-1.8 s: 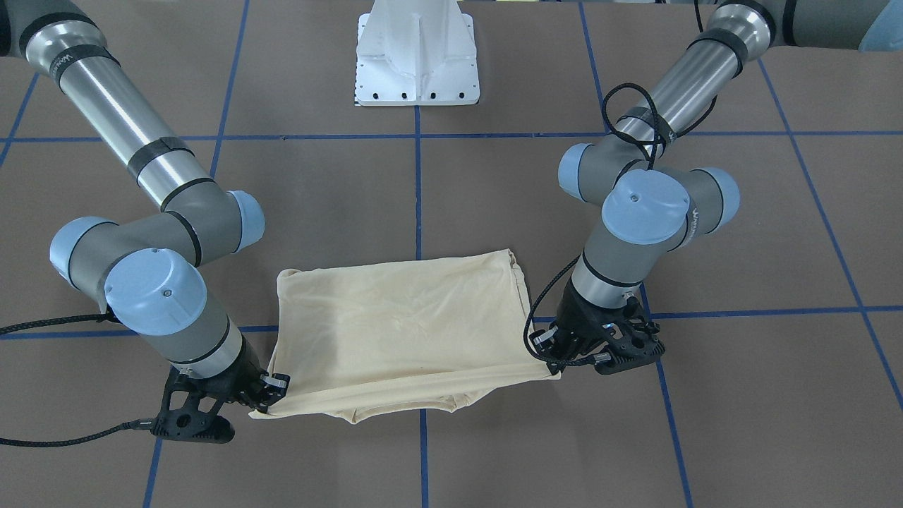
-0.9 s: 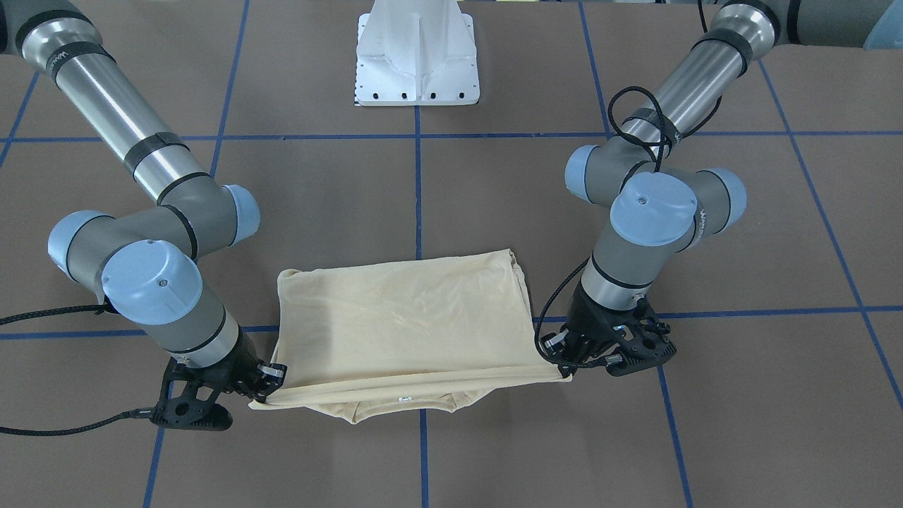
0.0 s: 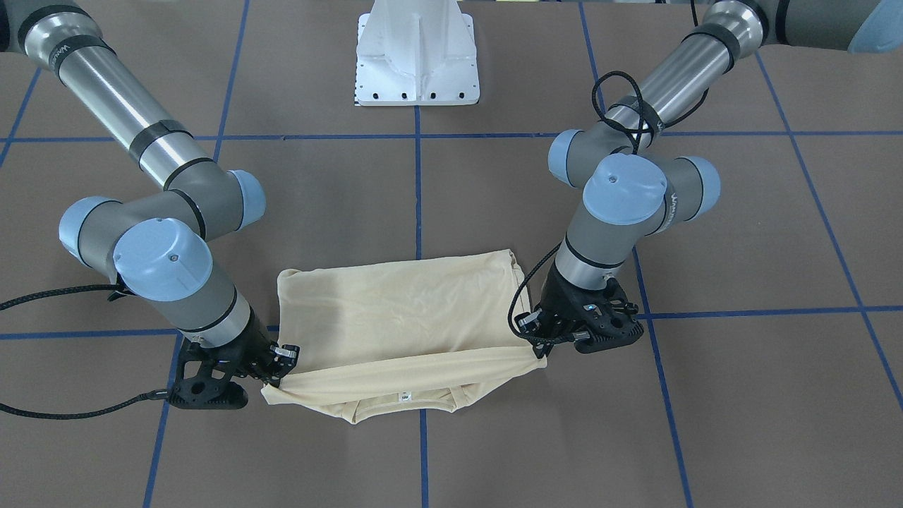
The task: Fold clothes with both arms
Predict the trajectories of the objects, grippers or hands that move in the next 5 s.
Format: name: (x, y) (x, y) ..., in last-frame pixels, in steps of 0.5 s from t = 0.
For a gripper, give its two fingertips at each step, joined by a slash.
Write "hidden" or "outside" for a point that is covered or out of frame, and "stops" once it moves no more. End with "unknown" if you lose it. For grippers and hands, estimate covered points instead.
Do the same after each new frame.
cream T-shirt: (404, 334) (404, 334) (403, 334) (402, 334) (402, 334) (402, 334) (400, 334) (398, 332) (390, 325) (354, 289) (326, 251)
robot's left gripper: (538, 355)/(537, 355) (544, 351)/(543, 351) (542, 348)/(540, 349) (555, 340)/(522, 346) (580, 304)/(529, 309) (585, 281)/(532, 285) stops
robot's right gripper: (275, 382)/(274, 382) (284, 375)/(282, 375) (282, 375)/(281, 375) (287, 377)/(262, 379) (301, 348)/(247, 356) (301, 302)/(251, 310) (314, 285)/(268, 293) (319, 282)/(287, 287) (299, 283)/(295, 283) (269, 241)/(266, 241) (256, 166)/(253, 166)

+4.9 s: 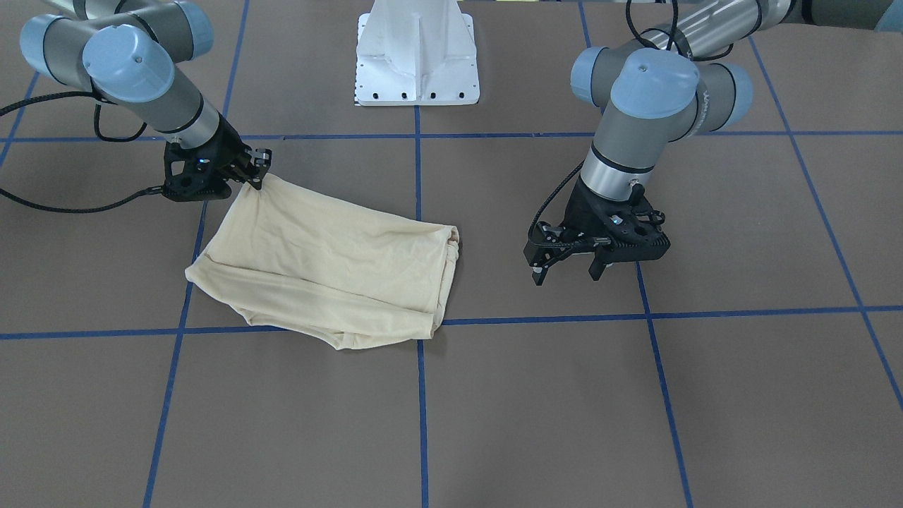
cream T-shirt: (329, 264) (321, 221) (314, 183) (317, 178) (319, 175) (319, 175) (319, 175) (319, 175) (319, 175) (319, 175) (328, 181)
robot's left gripper: (590, 279)/(537, 283) (590, 279)/(538, 283) (591, 280)/(538, 283) (578, 271)/(526, 274) (504, 209)/(459, 207) (460, 181)/(419, 177) (443, 192)/(402, 189) (442, 196)/(402, 193) (436, 200)/(400, 199) (428, 199)/(396, 198) (415, 197)/(402, 196)
robot's right gripper: (259, 187)/(256, 187) (273, 128)/(270, 128) (294, 92)/(292, 92) (313, 91)/(292, 87) (333, 136)/(288, 130) (340, 168)/(292, 165) (348, 175)/(299, 173) (348, 176)/(299, 174) (346, 176)/(297, 174) stops

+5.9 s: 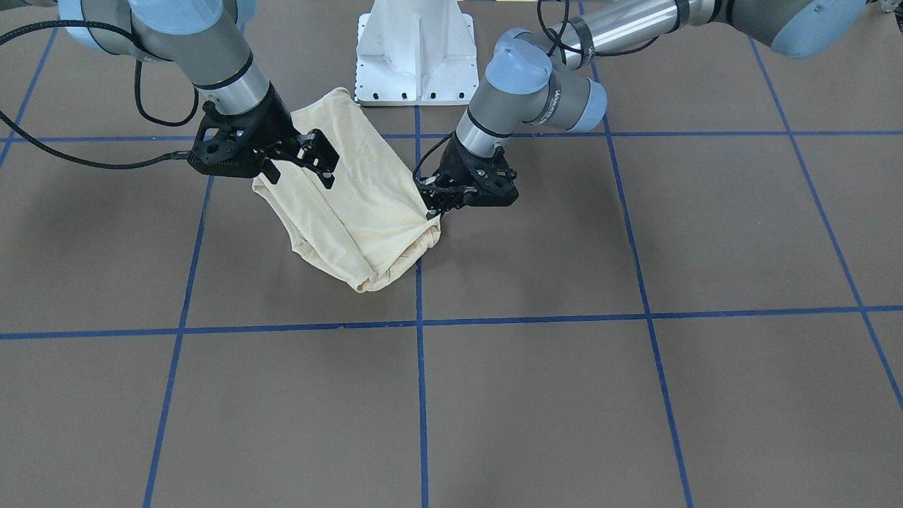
cream T-shirt: (350, 193) (383, 229) (402, 256) (409, 272) stops
robot's left gripper: (429, 222)/(428, 222) (468, 277)/(467, 277) (467, 338)/(466, 338) (481, 362)/(472, 363) (523, 337)/(476, 339) (542, 254)/(498, 251) (492, 186)/(455, 186) (468, 164)/(434, 165) (466, 169)/(433, 172) (462, 171)/(432, 174) (447, 174)/(437, 175)
robot's right gripper: (330, 185)/(280, 181) (320, 191)/(270, 187) (316, 194)/(266, 189) (315, 195)/(265, 190) (318, 200)/(268, 195) (329, 203)/(280, 199) (334, 207)/(285, 204) stops

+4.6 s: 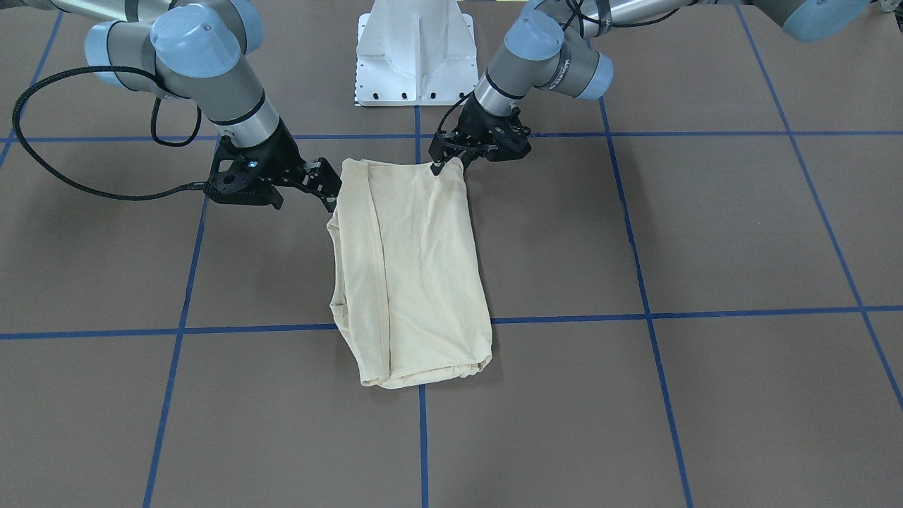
cream T-shirt: (409, 272) (409, 272) (409, 272) (409, 272) (409, 272) (409, 272) (409, 272) (409, 272) (409, 272) (409, 271) (403, 254)
robot's left gripper: (460, 171)/(432, 174) (446, 174)/(438, 175) (442, 173)/(441, 173) (442, 173)/(441, 173) (442, 173)/(441, 173) (443, 174)/(442, 174) (444, 173)/(443, 174) (444, 173)/(443, 173) (444, 173)/(442, 173) (442, 170)/(441, 170) (431, 139)/(430, 139)
robot's right gripper: (331, 209)/(283, 206) (329, 210)/(281, 206) (336, 206)/(290, 200) (355, 194)/(312, 185) (363, 191)/(321, 180) (369, 192)/(329, 182) (377, 197)/(345, 189) (377, 199)/(349, 192) (364, 198)/(360, 197) (363, 192)/(359, 191) (354, 162)/(351, 161)

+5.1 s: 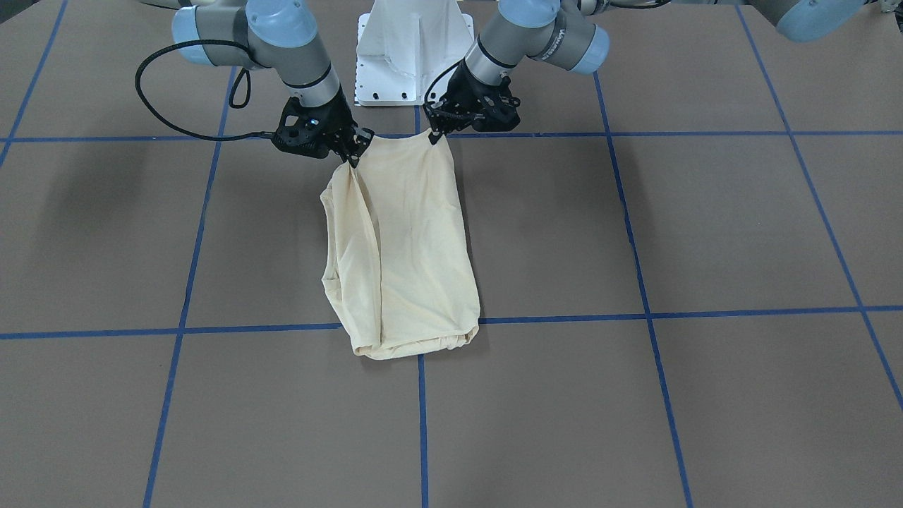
robot's left gripper: (428, 130)/(427, 130) (422, 110)/(421, 110) (433, 139)/(431, 139) (441, 184)/(439, 184) (440, 233)/(439, 233) (452, 246)/(451, 246) (453, 244)/(445, 244) (493, 224)/(449, 224) (529, 211)/(482, 208) (544, 213)/(498, 212) (550, 214)/(504, 213)
robot's right gripper: (354, 153)/(350, 153) (353, 144)/(349, 143) (346, 180)/(342, 180) (363, 226)/(358, 226) (354, 250)/(350, 250) (361, 261)/(356, 261) (368, 270)/(355, 269) (384, 254)/(332, 252) (401, 203)/(352, 204) (408, 219)/(362, 222) (420, 251)/(373, 255)

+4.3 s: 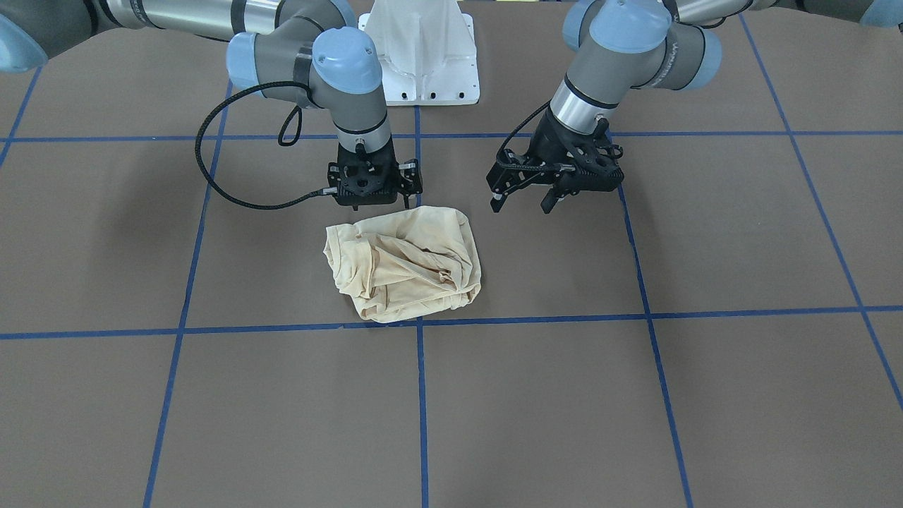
cream T-shirt: (405, 262) (404, 264) (404, 266) (404, 268) (404, 272) (405, 276) (404, 278) (402, 279) (404, 284) stops
robot's left gripper: (542, 213)/(495, 211) (548, 214)/(502, 213) (551, 214)/(505, 213) (552, 212)/(505, 211) (562, 211)/(515, 210) (585, 203)/(539, 202) (590, 203)/(544, 203) (592, 203)/(546, 203) (595, 204)/(549, 205) (621, 203)/(574, 201) (654, 178)/(606, 171)
robot's right gripper: (405, 207)/(358, 210) (416, 237)/(369, 241) (427, 275)/(379, 280) (441, 317)/(390, 323) (444, 305)/(391, 315) (441, 262)/(391, 276) (450, 261)/(404, 280) (460, 282)/(414, 300) (450, 309)/(404, 325) (455, 316)/(406, 333) (442, 300)/(386, 317)

